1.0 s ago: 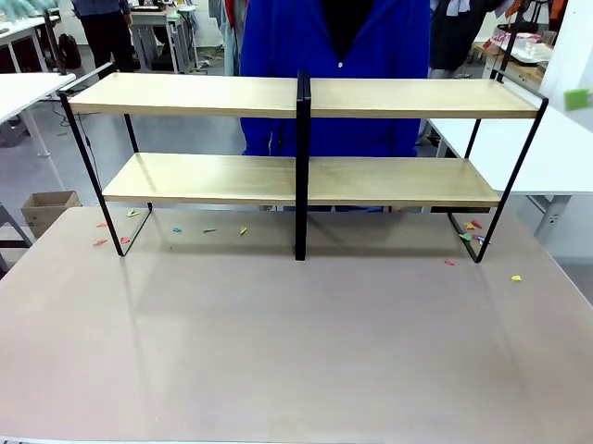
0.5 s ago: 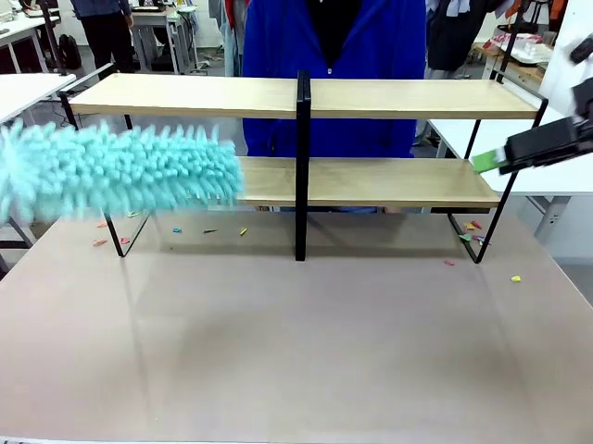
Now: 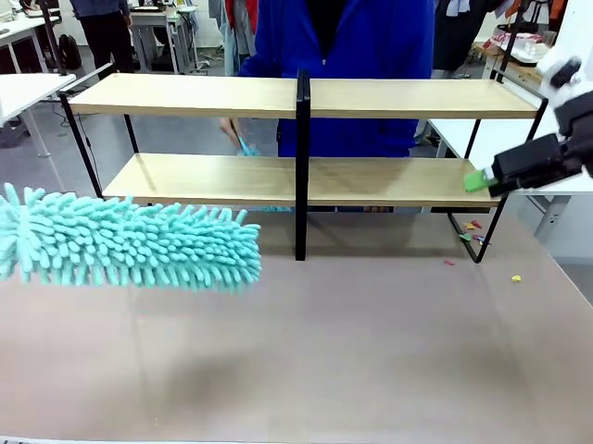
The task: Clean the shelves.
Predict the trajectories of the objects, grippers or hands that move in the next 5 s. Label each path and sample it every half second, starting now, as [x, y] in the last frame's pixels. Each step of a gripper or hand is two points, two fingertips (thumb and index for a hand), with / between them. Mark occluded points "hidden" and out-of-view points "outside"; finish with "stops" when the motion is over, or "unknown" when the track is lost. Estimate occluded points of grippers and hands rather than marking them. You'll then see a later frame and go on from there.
turquoise microfiber duster: [85, 239] [132, 270] [143, 266] [145, 286] [151, 316] [153, 328] stops
turquoise microfiber duster: [261, 179] [256, 162] [233, 196] [192, 201] [166, 200] [191, 194] [246, 187] [269, 194] [275, 202] stops
blue paper scrap: hidden [177, 229] [177, 229] hidden hidden hidden [120, 230] stops
yellow paper scrap: hidden [243, 230] hidden hidden hidden hidden [116, 228] stops
pink paper scrap: hidden hidden hidden [124, 241] [108, 244] [97, 246] stops
human hand: [244, 140]/[240, 150] [247, 121]/[239, 126] [251, 150]/[241, 155] [230, 156]/[219, 159] [217, 158]/[206, 160] [231, 158]/[220, 160] [258, 155]/[247, 160] [271, 160]/[260, 164] outside outside outside
robot's left gripper: outside [21, 281]/[24, 284] [52, 265]/[54, 269] [42, 254]/[53, 274] [24, 246]/[34, 263] outside [4, 155]/[42, 204] [43, 153]/[86, 208] [29, 155]/[71, 209] stops
robot's right gripper: [490, 193]/[467, 184] [522, 243]/[501, 215] [508, 245]/[486, 220] [513, 246]/[491, 220] [513, 246]/[490, 220] [509, 251]/[488, 225] [519, 220]/[512, 184] [572, 203]/outside [559, 209]/[575, 161] stops

